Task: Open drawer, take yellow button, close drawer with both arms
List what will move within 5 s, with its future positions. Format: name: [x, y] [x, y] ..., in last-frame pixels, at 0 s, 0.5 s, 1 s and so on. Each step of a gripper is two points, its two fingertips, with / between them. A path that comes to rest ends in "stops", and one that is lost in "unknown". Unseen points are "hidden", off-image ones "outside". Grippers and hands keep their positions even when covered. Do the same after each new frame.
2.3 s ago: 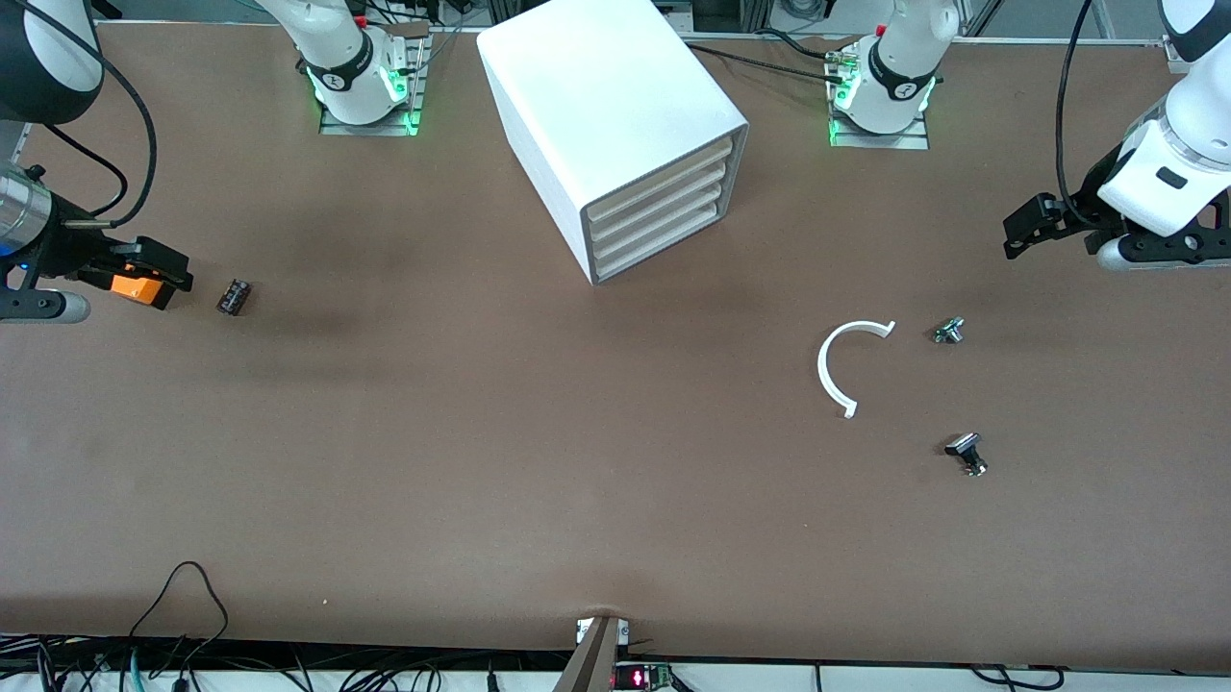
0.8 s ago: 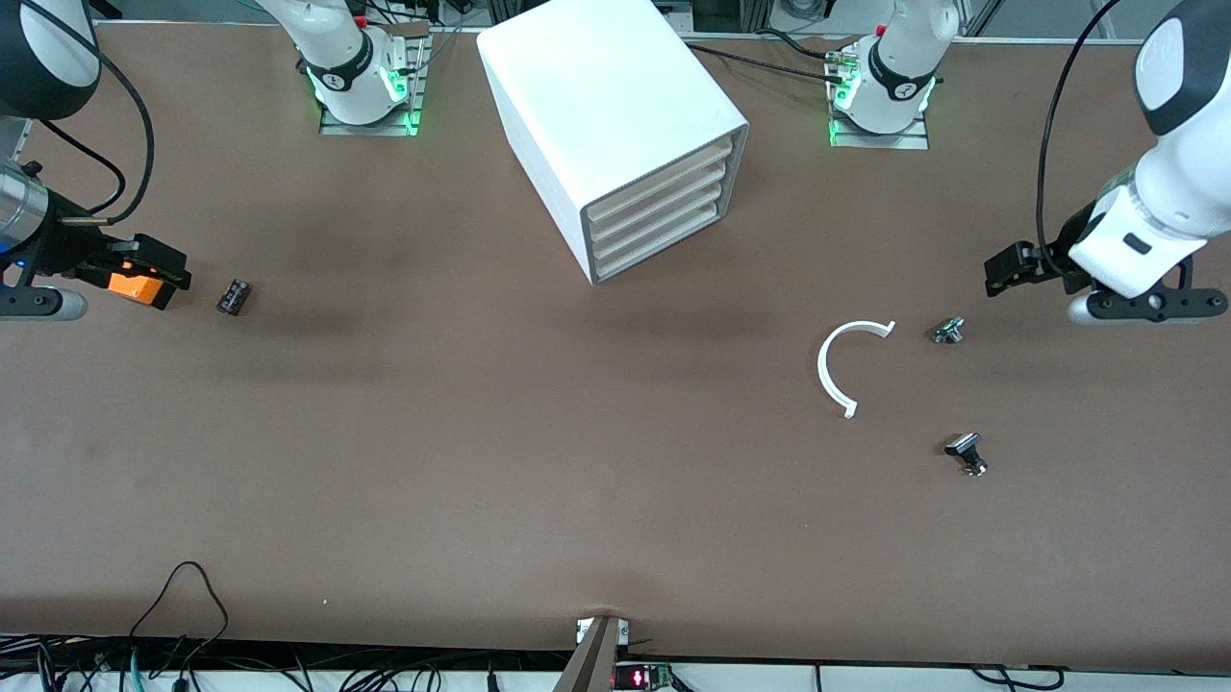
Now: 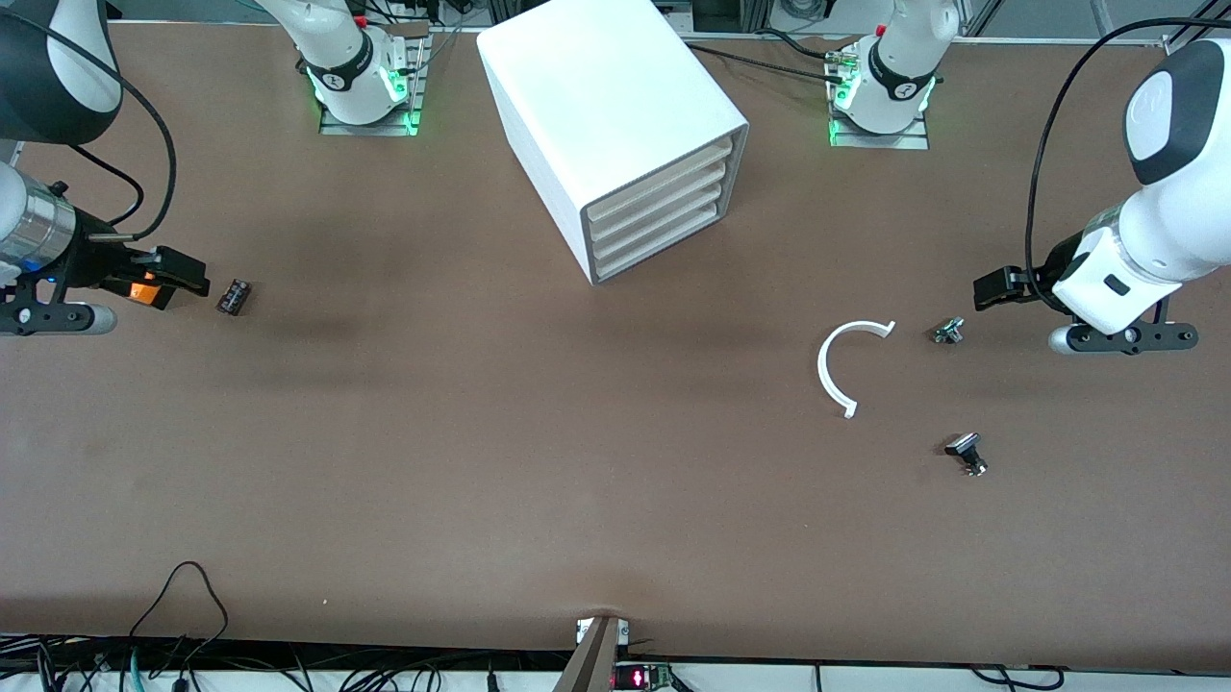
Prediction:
white top drawer: [635, 119] [635, 119] [635, 119] [635, 119] [635, 119] [635, 119] [635, 119] [635, 119] [654, 159] [681, 212] [692, 230]
yellow button with black body: hidden hidden hidden hidden hidden hidden hidden hidden [654, 217] [669, 245] [680, 263]
robot's left gripper: [977, 302]/[1045, 300] [949, 217]/[1005, 223] [861, 191]/[897, 197] [747, 204]/[778, 215] [716, 201]/[736, 223] [689, 173]/[705, 195] [678, 153]/[693, 174] [672, 157]/[679, 167] [689, 192]/[691, 195] [727, 254]/[729, 257] [743, 279]/[751, 293]
robot's right gripper: [134, 289]/[204, 289] [166, 290]/[235, 285] [203, 288]/[272, 277] [201, 293]/[270, 273] [264, 301]/[333, 267] [288, 331]/[353, 294] [295, 348]/[357, 311] [322, 372]/[381, 334] [389, 371]/[445, 327] [454, 358]/[498, 305] [557, 301]/[588, 243]

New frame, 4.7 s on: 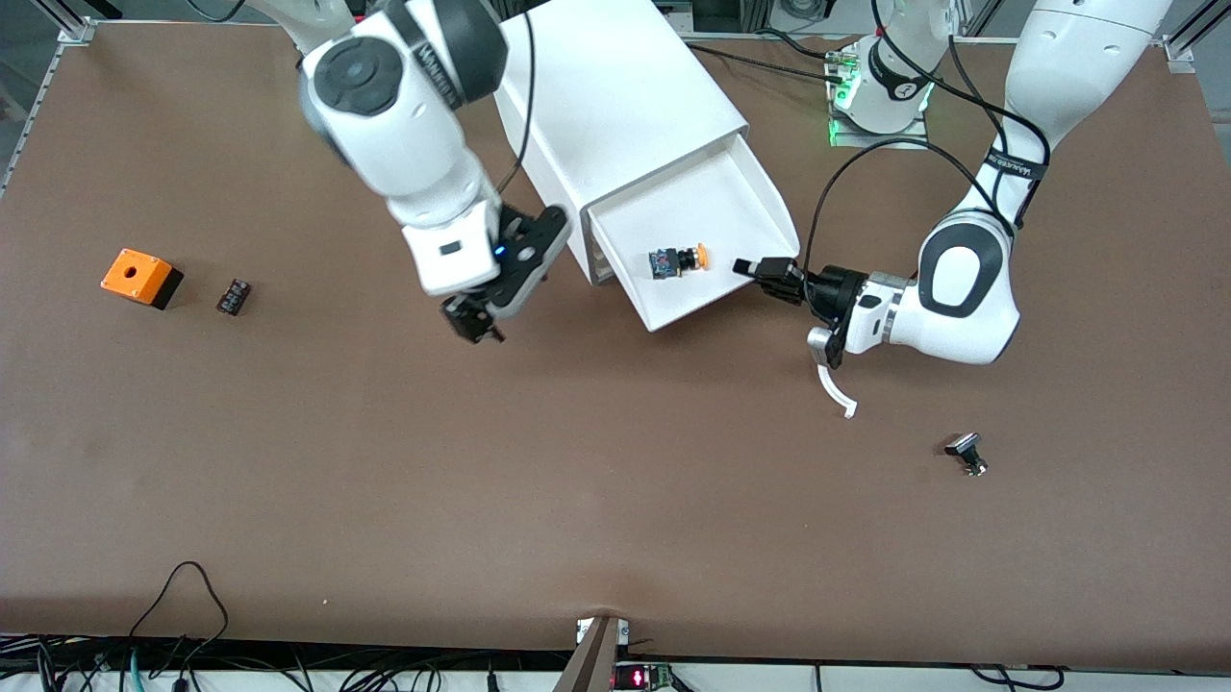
yellow button with black body: [677, 259] [681, 263] [681, 263] [681, 263] [681, 263] [681, 263] [682, 262] [683, 258] [687, 254] [696, 243] [579, 319]
robot's left gripper: [733, 267]/[735, 271] [749, 287]/[762, 305] [860, 319]/[893, 354] [986, 318]/[1047, 358] [1034, 281]/[1106, 297] [1030, 266]/[1099, 259] [1024, 266]/[1093, 259] [1019, 266]/[1088, 259] [1017, 265]/[1086, 259] [1010, 267]/[1078, 261] [974, 279]/[1041, 277]
robot's right gripper: [499, 336]/[538, 281] [583, 278]/[610, 220] [629, 262]/[638, 203] [650, 269]/[648, 211] [664, 271]/[657, 216] [662, 286]/[656, 233] [662, 290]/[657, 237] [671, 282]/[665, 236] [671, 275]/[667, 249] [679, 265]/[678, 242] [589, 314]/[596, 288]

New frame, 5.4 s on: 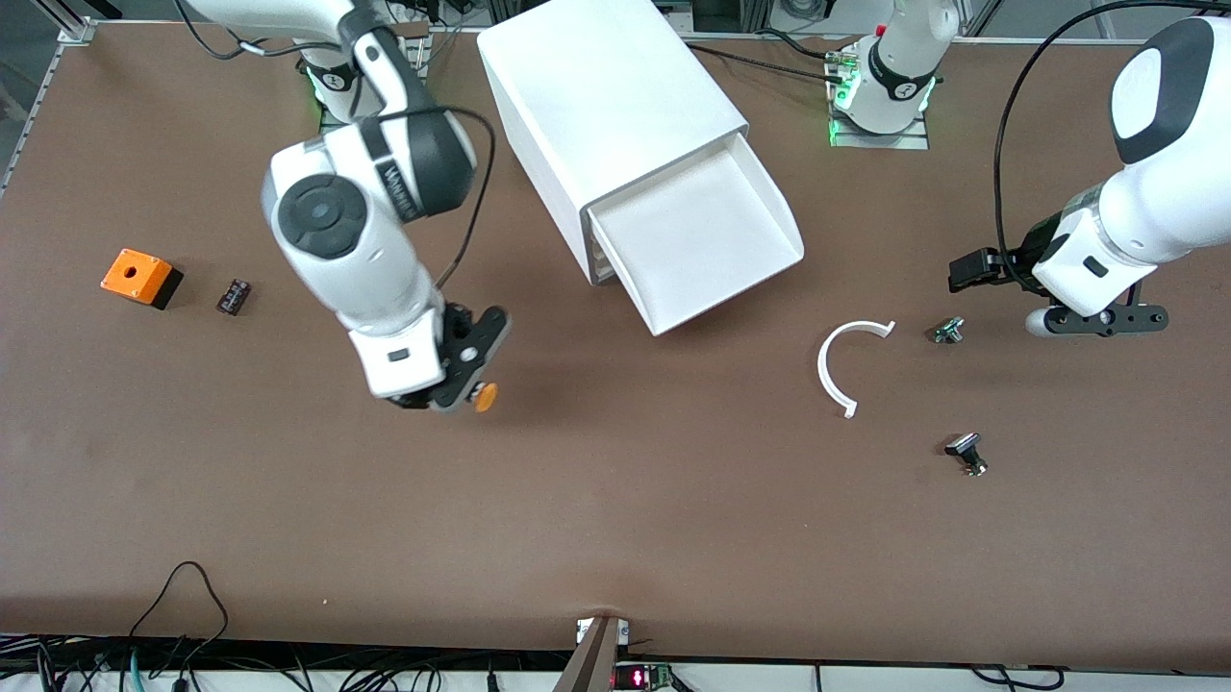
white top drawer: [692, 231] [692, 231] [692, 231] [686, 219] [678, 205] [654, 160] [637, 124] stops
yellow button with black body: [471, 390] [479, 394] [496, 388] stops
robot's left gripper: [951, 286]/[1017, 284] [872, 318]/[929, 304] [792, 323]/[841, 298] [750, 316]/[794, 286] [729, 296]/[772, 267] [689, 236]/[732, 206] [667, 193]/[710, 164] [683, 224]/[724, 192] [806, 298]/[857, 282] [955, 272]/[1022, 275] [1003, 230]/[1076, 235]
robot's right gripper: [442, 396]/[458, 372] [458, 399]/[473, 378] [481, 391]/[495, 373] [477, 398]/[498, 371] [459, 405]/[494, 362] [411, 402]/[457, 362] [355, 372]/[413, 356] [234, 368]/[305, 358] [144, 331]/[222, 328] [92, 300]/[171, 295] [85, 285]/[163, 285]

